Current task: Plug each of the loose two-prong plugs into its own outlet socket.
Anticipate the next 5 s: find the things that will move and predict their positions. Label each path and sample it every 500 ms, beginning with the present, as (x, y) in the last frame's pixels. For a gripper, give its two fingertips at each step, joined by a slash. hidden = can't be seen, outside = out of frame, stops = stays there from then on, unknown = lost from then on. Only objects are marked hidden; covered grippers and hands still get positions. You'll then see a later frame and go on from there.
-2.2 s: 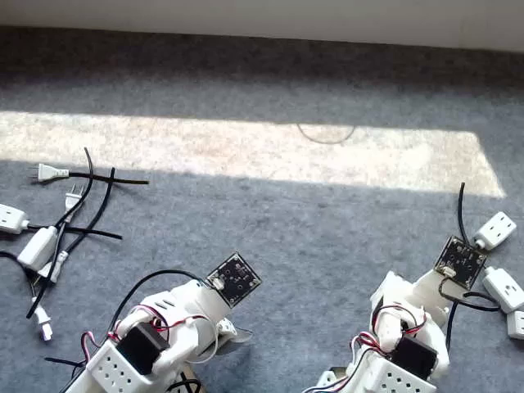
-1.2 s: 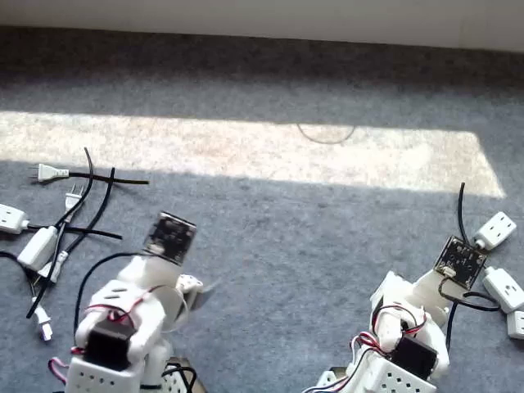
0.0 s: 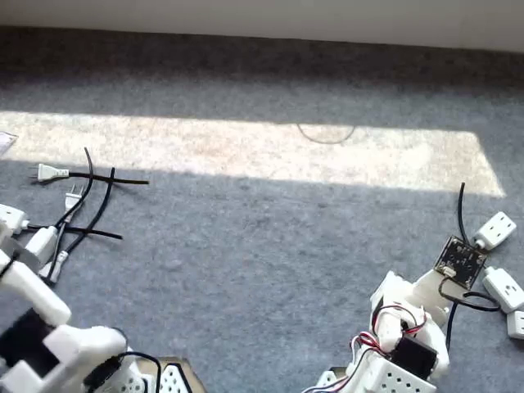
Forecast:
white outlet socket with black cord: (39, 246) (39, 246) (39, 246) (98, 217) (156, 187) (270, 223) (279, 241) (278, 246) (278, 246) (277, 243) (271, 225)
left gripper: (4, 231)/(40, 259) (12, 231)/(41, 261) (24, 237)/(47, 255) (83, 208)/(104, 231) (142, 179)/(160, 206) (262, 215)/(273, 240) (256, 224)/(264, 245) (239, 210)/(246, 229) (239, 183)/(251, 212) (266, 232)/(272, 273) (248, 195)/(258, 224)

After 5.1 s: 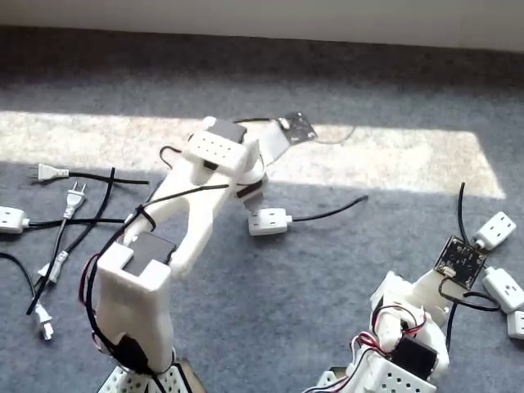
white two-prong plug with black cord: (73, 203) hidden (73, 203) (73, 203) hidden hidden (183, 172) (207, 186) (246, 209) (285, 233) (296, 243)
left gripper: (244, 188)/(255, 214) (147, 147)/(169, 174) (37, 198)/(65, 220) (48, 194)/(77, 210) (62, 191)/(86, 203) (76, 187)/(94, 196) (144, 172)/(158, 185) (200, 178)/(214, 194) (240, 200)/(255, 217) (279, 222)/(296, 240) (291, 231)/(308, 252)
right gripper: (396, 286)/(407, 291) (396, 286)/(407, 291) (396, 286)/(407, 291) (396, 286)/(407, 291) (396, 286)/(407, 291) (396, 286)/(407, 291) (396, 286)/(407, 291) (390, 263)/(406, 268) (379, 224)/(404, 231) (368, 186)/(402, 193) (329, 199)/(341, 200)

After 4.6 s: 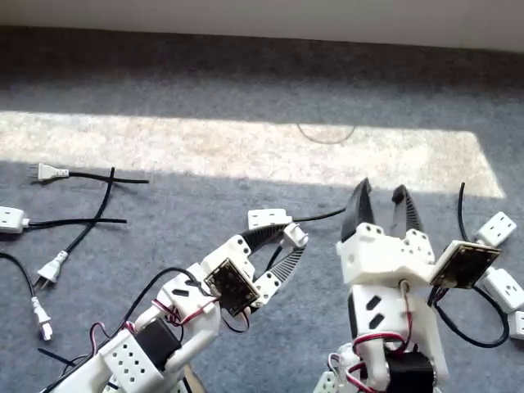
white two-prong plug with black cord: (292, 237) (297, 244) (300, 243) (296, 240) (299, 245) (299, 245) (294, 240) (302, 247) (312, 245) (317, 236) (282, 208)
left gripper: (287, 226)/(304, 245) (292, 232)/(309, 254) (295, 235)/(310, 252) (291, 230)/(307, 249) (296, 233)/(313, 251) (296, 233)/(313, 251) (290, 229)/(308, 247) (299, 235)/(314, 255) (312, 233)/(324, 255) (318, 224)/(331, 245) (280, 198)/(295, 213)
right gripper: (366, 179)/(401, 186) (320, 204)/(326, 203) (251, 242)/(255, 239) (282, 201)/(287, 201) (329, 175)/(334, 175) (312, 181)/(318, 180) (335, 175)/(340, 174) (322, 177)/(327, 177) (330, 170)/(336, 170) (353, 158)/(359, 158) (371, 179)/(376, 179)

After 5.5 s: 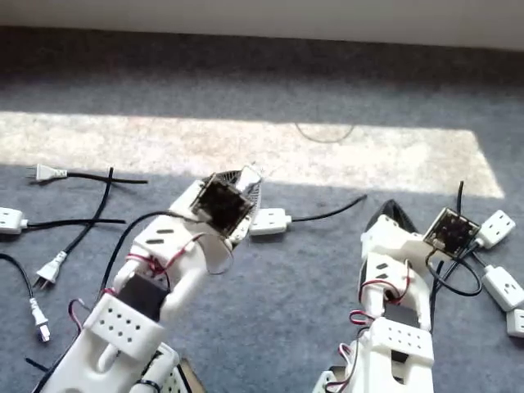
white outlet socket with black cord: (270, 221) (270, 221) (270, 221) (270, 221) (269, 221) (265, 219) (276, 217) (300, 222) (318, 204) (324, 199) (327, 198)
white two-prong plug with black cord: (247, 180) hidden (264, 183) (260, 193) (258, 199) (258, 204) (270, 207) (293, 208) (311, 200) (316, 196) (318, 194)
left gripper: (242, 171)/(260, 182) (261, 173)/(264, 189) (266, 179)/(265, 199) (261, 190)/(258, 211) (259, 197)/(254, 219) (258, 200)/(256, 221) (269, 203)/(270, 222) (294, 205)/(296, 225) (308, 195)/(314, 214) (312, 190)/(319, 207) (315, 190)/(320, 207)
right gripper: (389, 201)/(394, 201) (391, 201)/(396, 201) (391, 201)/(396, 201) (391, 201)/(396, 201) (391, 201)/(396, 201) (391, 201)/(396, 201) (391, 201)/(396, 201) (391, 201)/(396, 201) (409, 205)/(413, 206) stops

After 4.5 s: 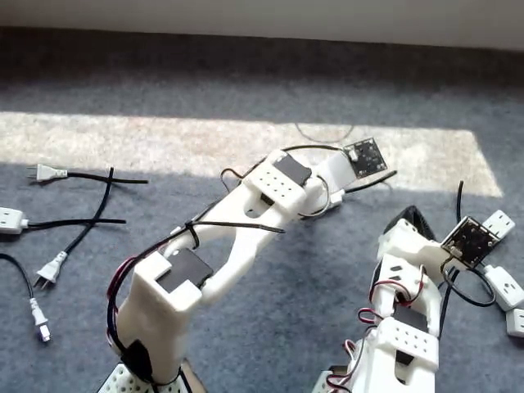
white outlet socket with black cord: (324, 199) (327, 198) (331, 196) (334, 201) (332, 197) (332, 197) (332, 197) (332, 197) (331, 198) (329, 206) (327, 216)
white two-prong plug with black cord: (316, 196) (318, 194) (320, 193) (320, 196) (315, 193) (315, 193) (315, 193) (315, 193) (314, 193) (314, 204) (310, 225)
left gripper: (312, 190)/(319, 207) (315, 190)/(320, 207) (319, 184)/(324, 203) (320, 164)/(329, 196) (273, 70)/(324, 88) (133, 78)/(207, 100) (155, 158)/(215, 174) (171, 204)/(221, 216) (181, 223)/(225, 234) stops
right gripper: (409, 206)/(414, 207) (409, 206)/(414, 207) (409, 205)/(413, 206) (409, 205)/(413, 206) (409, 205)/(423, 214) (364, 183)/(391, 192) (374, 170)/(400, 178) (366, 167)/(394, 173) (341, 172)/(373, 177) (332, 179)/(361, 181) (327, 166)/(356, 160)

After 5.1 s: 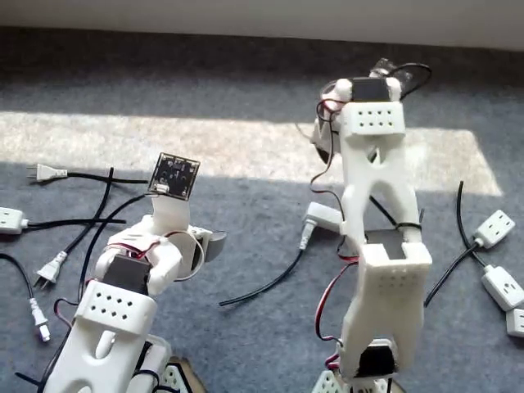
white outlet socket with black cord: (327, 218) (327, 218) (318, 214) (315, 205) (313, 198) (313, 198) (313, 198) (313, 200) (317, 201) (329, 177) (336, 172)
white two-prong plug with black cord: (309, 230) (309, 228) (297, 223) (298, 222) (301, 219) (301, 219) (301, 219) (301, 221) (300, 227) stops
right gripper: (326, 163)/(355, 154) (326, 203)/(349, 183) (314, 230)/(329, 201) (337, 204)/(358, 185) (346, 196)/(369, 180) (336, 209)/(351, 183) (334, 216)/(340, 185) (322, 218)/(325, 187) (319, 212)/(321, 188) (322, 184)/(335, 164) (329, 180)/(341, 161)

